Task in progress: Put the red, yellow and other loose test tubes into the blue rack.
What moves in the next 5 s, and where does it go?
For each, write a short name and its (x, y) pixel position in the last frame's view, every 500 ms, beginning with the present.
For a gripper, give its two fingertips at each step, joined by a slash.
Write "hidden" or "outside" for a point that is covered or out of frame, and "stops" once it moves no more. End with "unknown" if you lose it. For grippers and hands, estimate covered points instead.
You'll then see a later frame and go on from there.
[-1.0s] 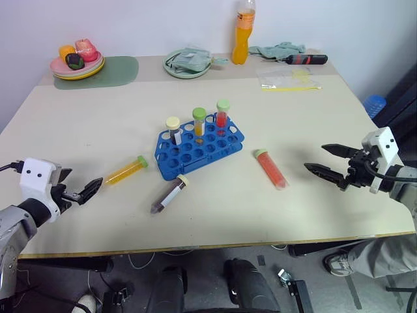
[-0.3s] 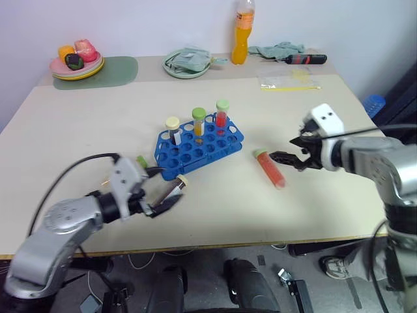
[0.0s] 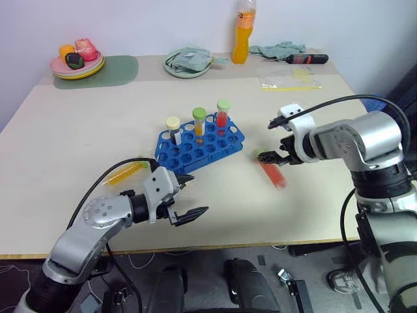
red test tube with green cap: (271, 170) (270, 168) (253, 145) (233, 124) (227, 119) (229, 125) (227, 134) (230, 134) (231, 134) (237, 134) (238, 134)
yellow test tube with green cap: (125, 171) (124, 171) (123, 172) (120, 173) (119, 173) (119, 173) (119, 173) (123, 172) (120, 169) (138, 89) (216, 122)
left gripper: (195, 177)/(209, 207) (194, 180)/(209, 209) (181, 173)/(198, 200) (179, 166)/(198, 191) (177, 165)/(197, 189) (175, 164)/(194, 188) (111, 138)/(135, 158) (108, 154)/(123, 175) (119, 162)/(125, 173) (132, 88)/(149, 96) (210, 117)/(222, 127)
right gripper: (280, 141)/(257, 157) (270, 151)/(260, 165) (257, 134)/(243, 139) (240, 113)/(226, 116) (234, 108)/(220, 111) (238, 112)/(219, 115) (236, 108)/(218, 133) (224, 156)/(216, 187) (222, 158)/(212, 188) (229, 153)/(215, 178) (252, 152)/(236, 169)

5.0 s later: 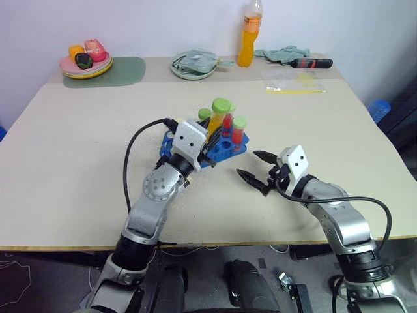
yellow test tube with green cap: (216, 122) (219, 130) (215, 141) (214, 145) (217, 144) (213, 144) (212, 144) (213, 144) (216, 144) stops
brown test tube with cream cap: (173, 193) hidden hidden (174, 193) (175, 192) (171, 193) (171, 195) (178, 176) (187, 151) (196, 138) (198, 138)
left gripper: (210, 117)/(222, 127) (214, 127)/(226, 134) (209, 129)/(233, 143) (193, 124)/(219, 144) (161, 167)/(179, 193) (172, 185)/(186, 206) (172, 187)/(181, 196) (178, 168)/(188, 176) (185, 143)/(197, 150) (193, 130)/(206, 136) (195, 130)/(208, 136)
right gripper: (252, 152)/(236, 169) (255, 155)/(238, 171) (254, 156)/(236, 172) (251, 154)/(234, 172) (246, 156)/(233, 177) (240, 162)/(232, 190) (239, 165)/(231, 192) (241, 163)/(232, 189) (244, 162)/(233, 187) stops

